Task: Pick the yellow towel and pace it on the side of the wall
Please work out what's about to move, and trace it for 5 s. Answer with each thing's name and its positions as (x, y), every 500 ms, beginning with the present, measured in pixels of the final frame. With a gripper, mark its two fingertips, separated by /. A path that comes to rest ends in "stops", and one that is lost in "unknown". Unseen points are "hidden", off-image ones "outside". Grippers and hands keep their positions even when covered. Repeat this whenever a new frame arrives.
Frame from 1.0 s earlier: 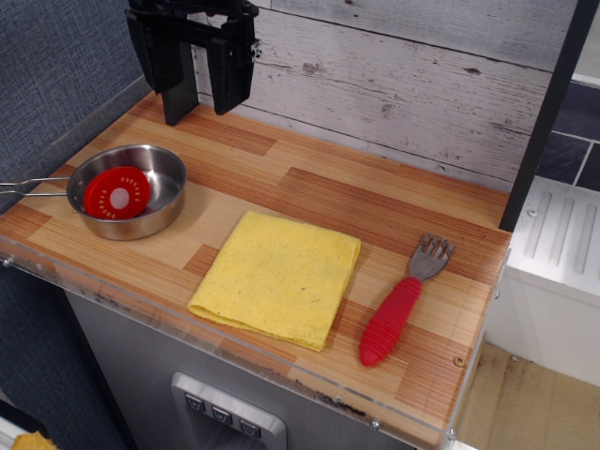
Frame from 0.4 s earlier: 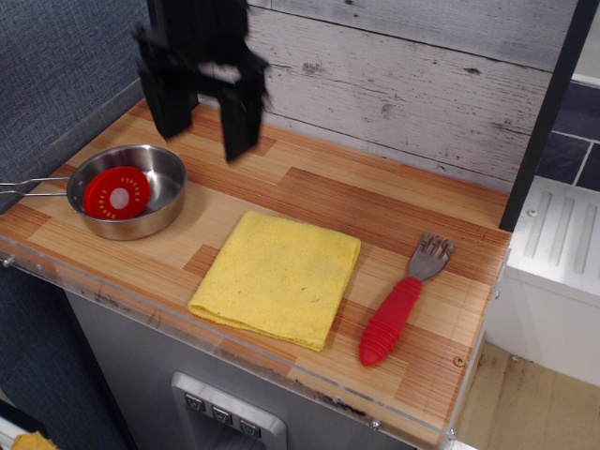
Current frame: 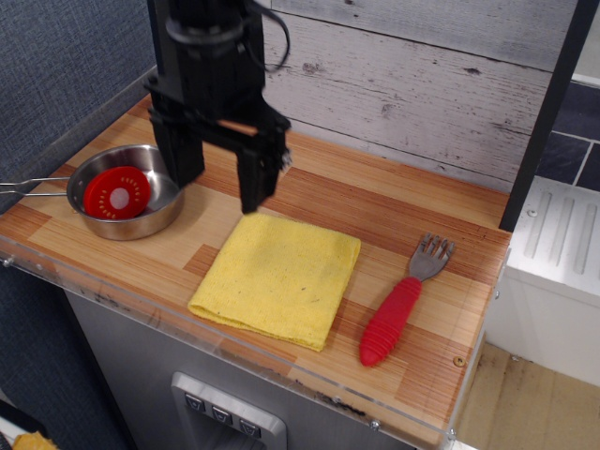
yellow towel: (278, 278) (278, 278) (278, 278) (279, 277) (279, 277) (290, 265) (325, 233) (343, 210) (352, 190) (349, 186) (348, 185)
black robot gripper: (183, 186)/(249, 213) (199, 233)/(264, 259) (220, 261)/(283, 289) (224, 278)/(285, 306) (228, 287)/(285, 317) (238, 276)/(295, 304) (277, 238)/(329, 267) (296, 214)/(346, 242) (307, 195)/(356, 220) (283, 178)/(336, 201) (252, 158)/(309, 182)

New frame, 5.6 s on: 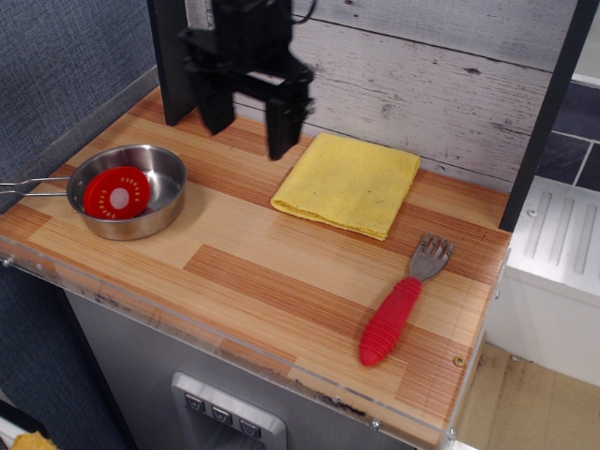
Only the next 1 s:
black robot gripper: (215, 134)/(276, 159) (195, 136)/(256, 161) (183, 137)/(244, 161)

